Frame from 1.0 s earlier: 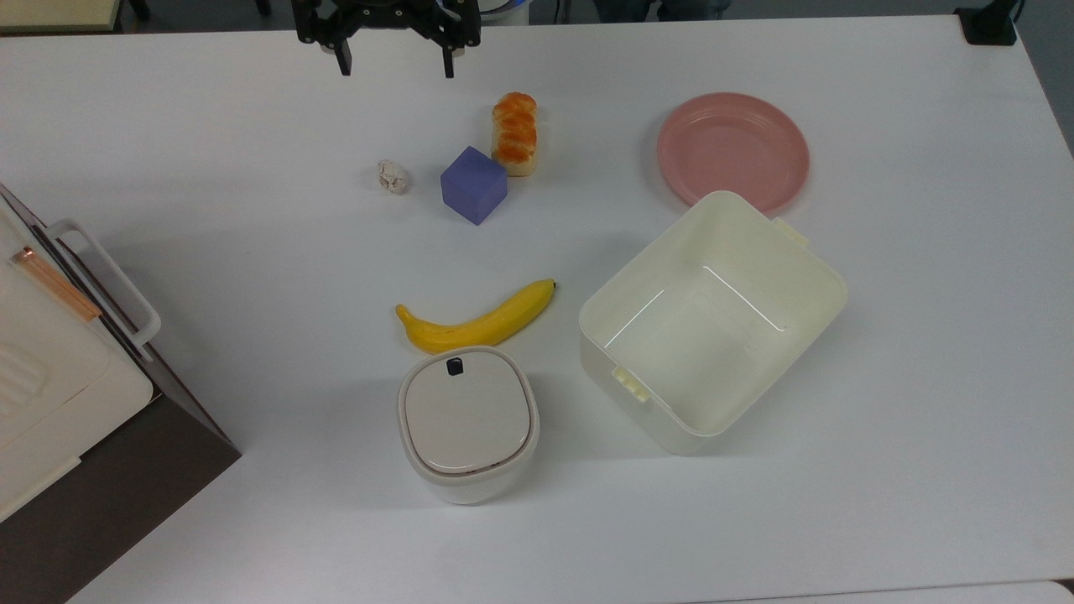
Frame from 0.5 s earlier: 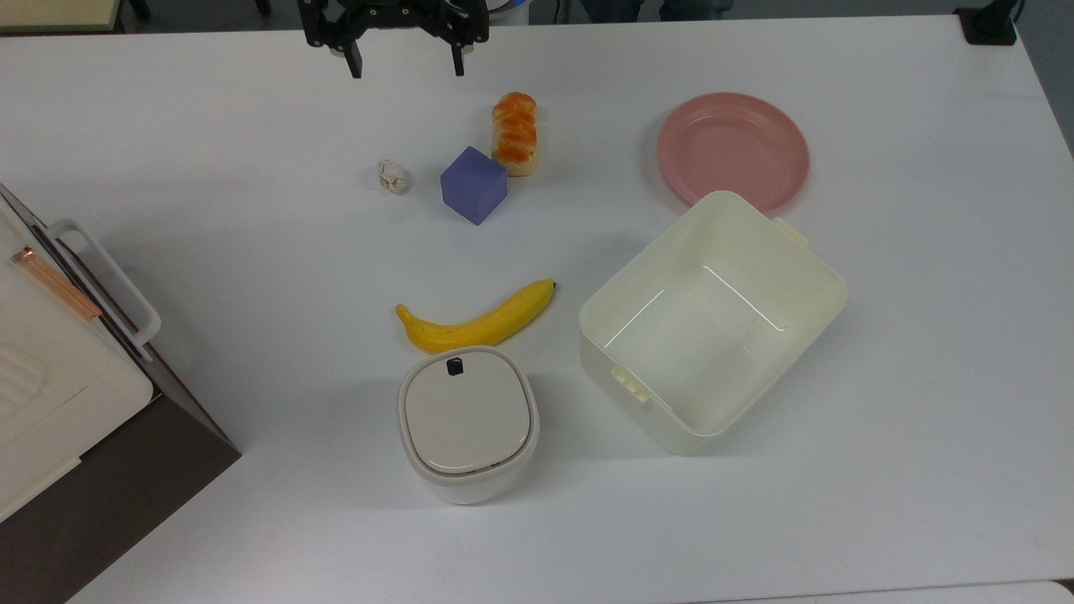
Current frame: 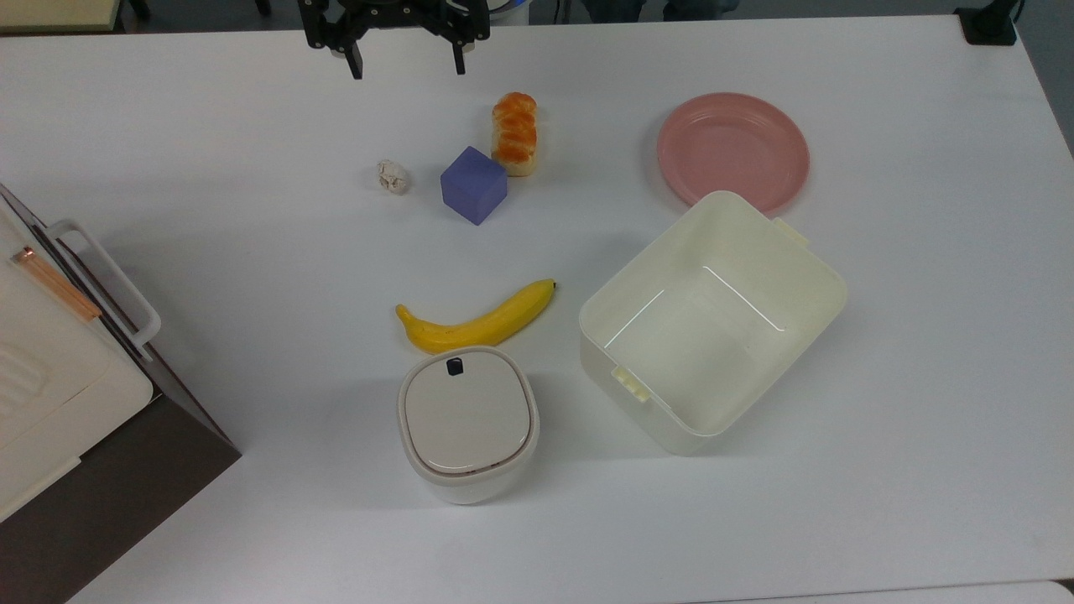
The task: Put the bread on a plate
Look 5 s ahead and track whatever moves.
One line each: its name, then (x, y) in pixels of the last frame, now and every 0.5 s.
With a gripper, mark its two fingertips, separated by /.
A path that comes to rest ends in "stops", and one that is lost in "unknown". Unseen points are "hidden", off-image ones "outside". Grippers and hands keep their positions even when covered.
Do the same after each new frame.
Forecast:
golden bread roll: (515, 134) (515, 134) (515, 134) (515, 134) (515, 134) (515, 134) (515, 134) (529, 136) (557, 134) (641, 103) (721, 118)
black two-finger gripper: (357, 79)/(461, 74) (356, 76)/(458, 75) (356, 76)/(459, 75) (372, 81)/(474, 78) (425, 86)/(517, 79) (464, 89)/(544, 82) (476, 120)/(550, 123) (499, 150)/(560, 156) (530, 142)/(576, 147) (611, 113)/(662, 116) (683, 128)/(739, 134)

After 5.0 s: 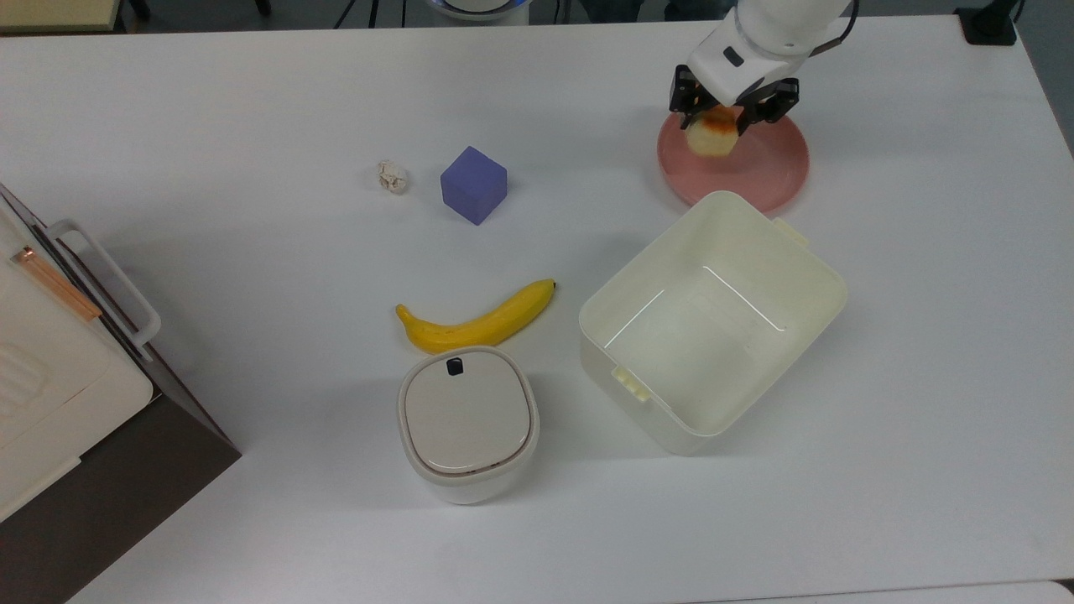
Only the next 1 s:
golden bread roll: (722, 117) (715, 154) (715, 156)
black two-finger gripper: (685, 128)/(740, 134) (642, 134)/(718, 142) (457, 125)/(545, 139)

